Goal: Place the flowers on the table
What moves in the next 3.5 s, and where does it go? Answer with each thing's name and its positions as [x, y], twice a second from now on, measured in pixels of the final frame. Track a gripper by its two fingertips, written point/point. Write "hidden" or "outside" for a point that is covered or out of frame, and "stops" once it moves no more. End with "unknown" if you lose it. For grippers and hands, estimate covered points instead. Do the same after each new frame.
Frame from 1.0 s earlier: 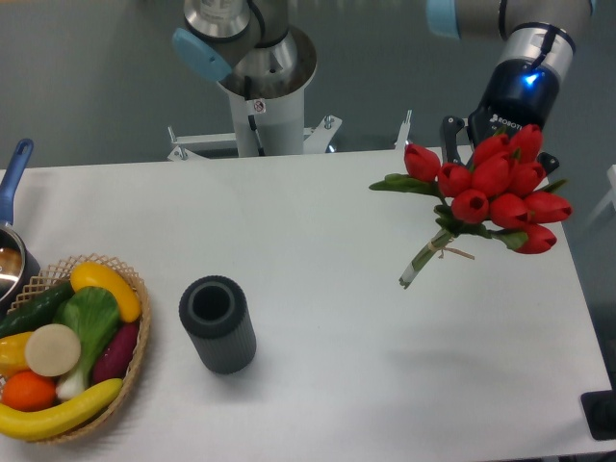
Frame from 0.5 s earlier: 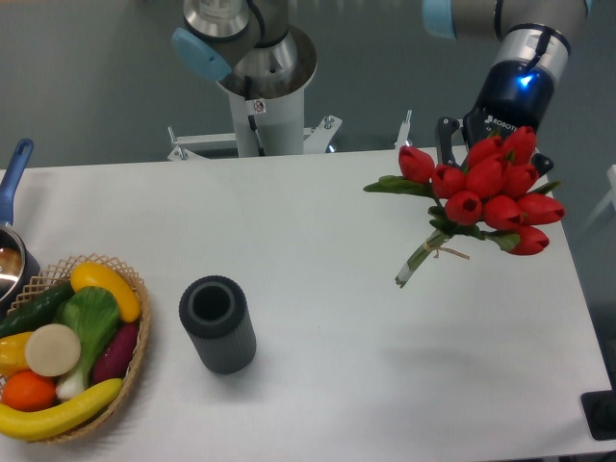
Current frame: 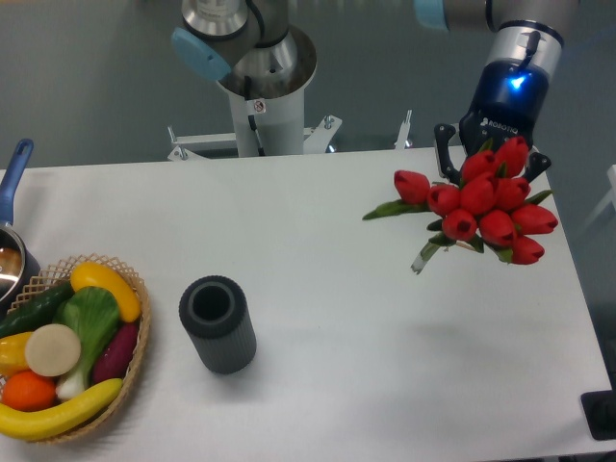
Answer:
red tulip bouquet: [476, 208] [446, 249] [410, 286] [390, 305] [373, 318] [369, 322] stops
gripper: [477, 223]/[452, 214] [462, 243]/[438, 238] [433, 267]/[413, 262] [414, 286]/[396, 279] [396, 304]/[381, 295] [402, 318]/[362, 293] [440, 290]/[388, 271] [487, 240]/[426, 227]

